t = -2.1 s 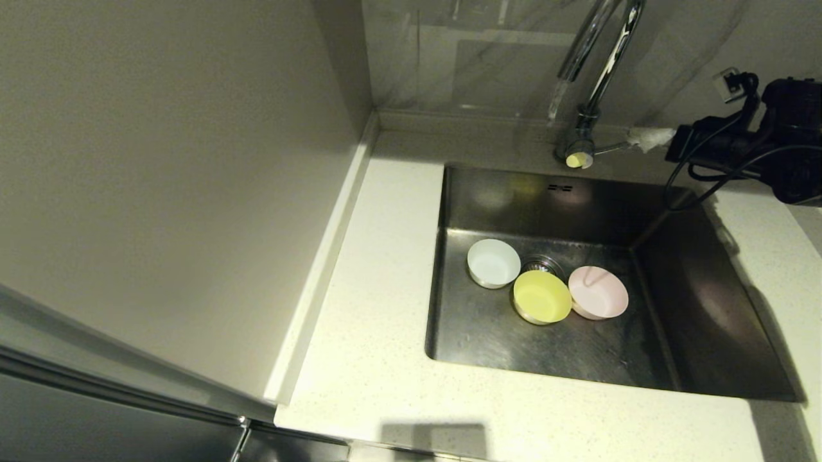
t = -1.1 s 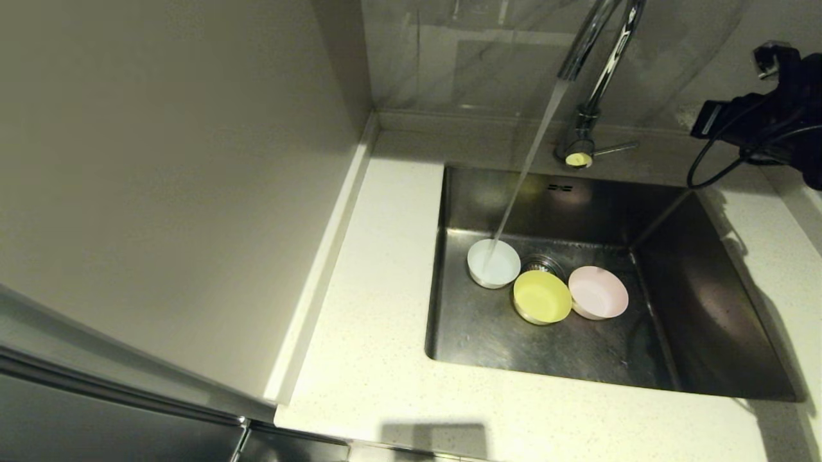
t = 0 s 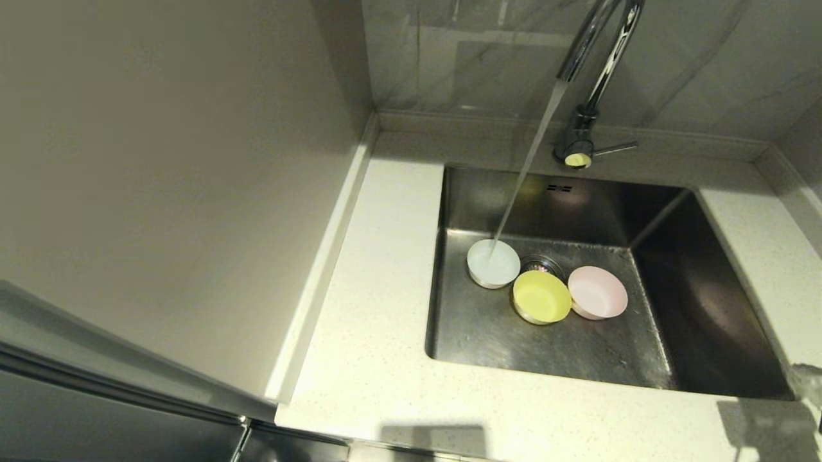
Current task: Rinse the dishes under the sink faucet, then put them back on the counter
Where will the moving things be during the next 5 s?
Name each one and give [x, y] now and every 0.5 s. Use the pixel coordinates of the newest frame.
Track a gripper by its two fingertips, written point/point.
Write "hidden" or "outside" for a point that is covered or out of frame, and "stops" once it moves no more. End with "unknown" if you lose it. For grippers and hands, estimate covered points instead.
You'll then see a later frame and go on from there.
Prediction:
robot's right gripper: [799, 353]/[801, 353] [810, 457]/[812, 456] outside outside stops

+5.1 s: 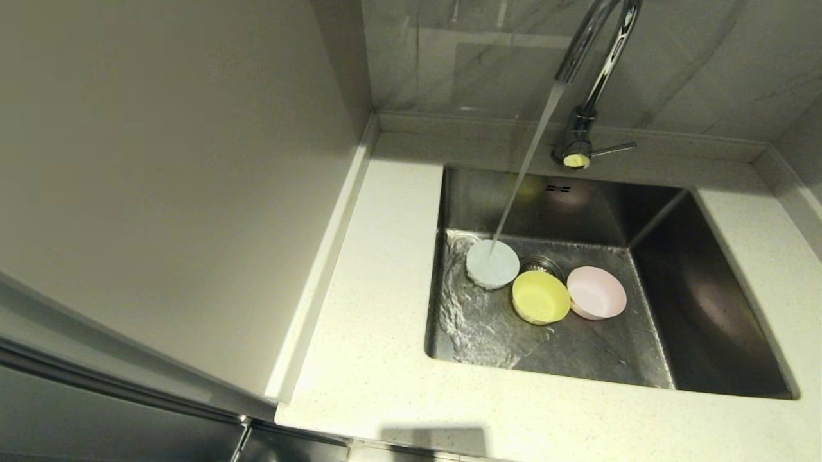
robot's right gripper: outside outside outside outside [719, 80]/[721, 79] [654, 128]/[655, 128] [628, 130]/[630, 130] [621, 133]/[623, 133] [615, 120]/[616, 119] [626, 103]/[628, 103] [642, 137]/[644, 137]

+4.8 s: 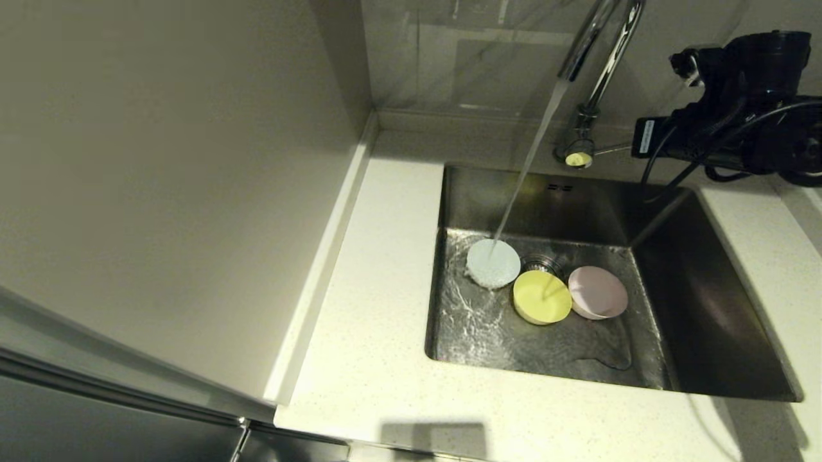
chrome faucet lever: [614, 148] [614, 148] [614, 148] [614, 148] [614, 148] [613, 143] [613, 137] [612, 132] stops
robot's right gripper: [640, 120]/[641, 120] [639, 144]/[641, 144] [630, 132]/[631, 132] [620, 124]/[622, 124] [630, 125]/[631, 125] [630, 138]/[632, 138] [616, 134]/[617, 134] [611, 124]/[612, 124] [623, 149]/[624, 149] [653, 232]/[655, 231] [641, 256]/[648, 254]

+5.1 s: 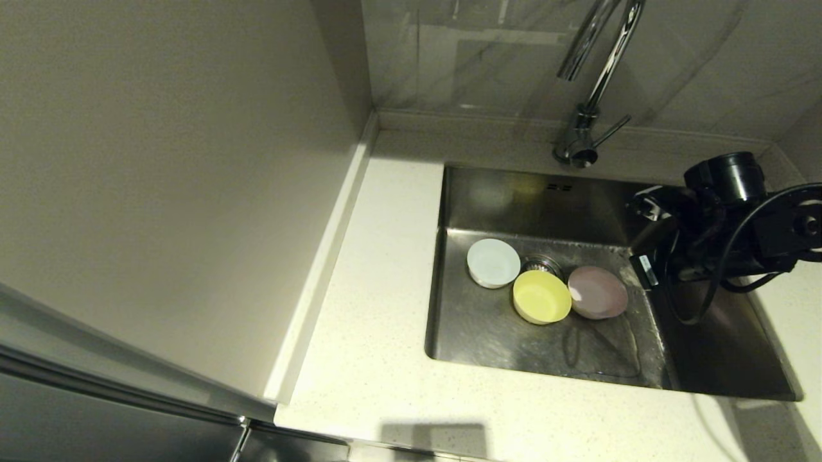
robot's right gripper: [630, 257]/[647, 252] [594, 263]/[634, 258] [543, 264]/[587, 259] [508, 245]/[550, 241] [508, 231]/[548, 230] [507, 240]/[547, 238] [511, 242]/[535, 239] [523, 243]/[524, 243] [535, 233]/[536, 232] [548, 239]/[549, 239] [527, 235]/[552, 232]

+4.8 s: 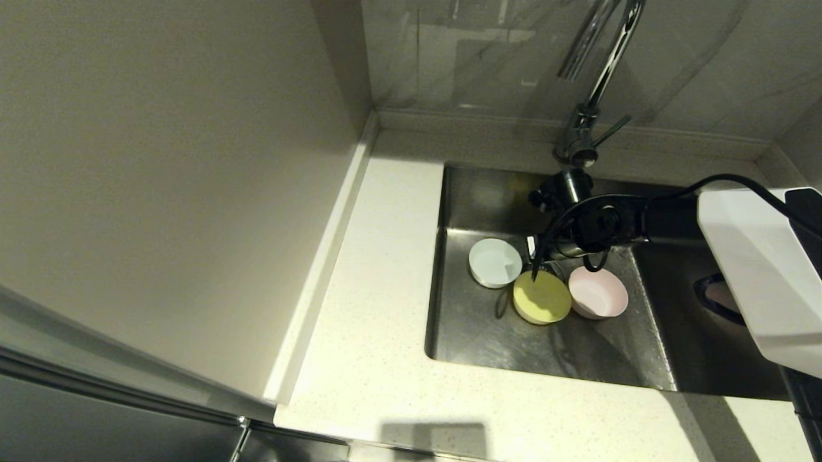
robot's right gripper: [538, 238]/[553, 236] [518, 244]/[549, 240] [503, 251]/[539, 247] [498, 256]/[529, 252] [512, 252]/[514, 252] [515, 247]/[516, 247] [529, 235]/[530, 235] [534, 229]/[536, 229] [511, 237]/[537, 233] [500, 246]/[533, 241] [498, 250]/[528, 245]

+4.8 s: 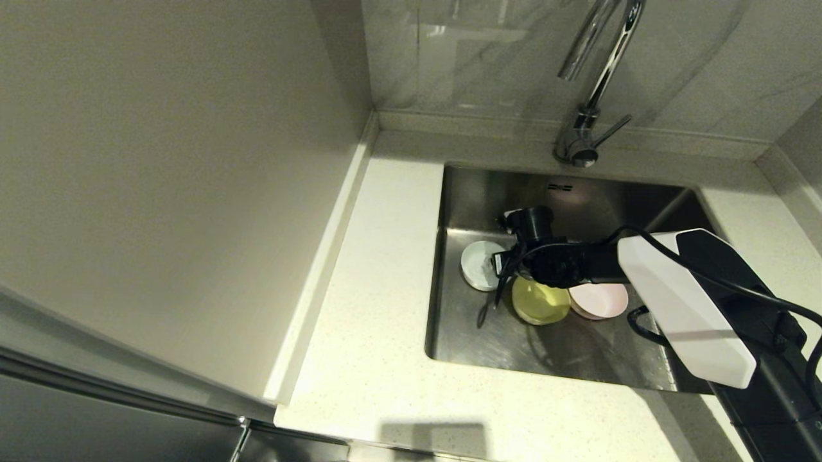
pale blue bowl: [487, 266] [486, 266] [492, 263] [507, 258] [528, 250] [565, 237] [602, 224] [644, 201] [690, 173] [736, 145] [762, 117]
robot's right gripper: [496, 248]/[531, 242] [505, 251]/[522, 248] [514, 249]/[515, 249] [531, 236]/[532, 236] [553, 226]/[554, 225] [577, 219]/[578, 219] [625, 203]/[627, 203] [690, 172]/[692, 172] [745, 129]/[747, 129] [791, 104]/[794, 103] [813, 74]/[815, 74]

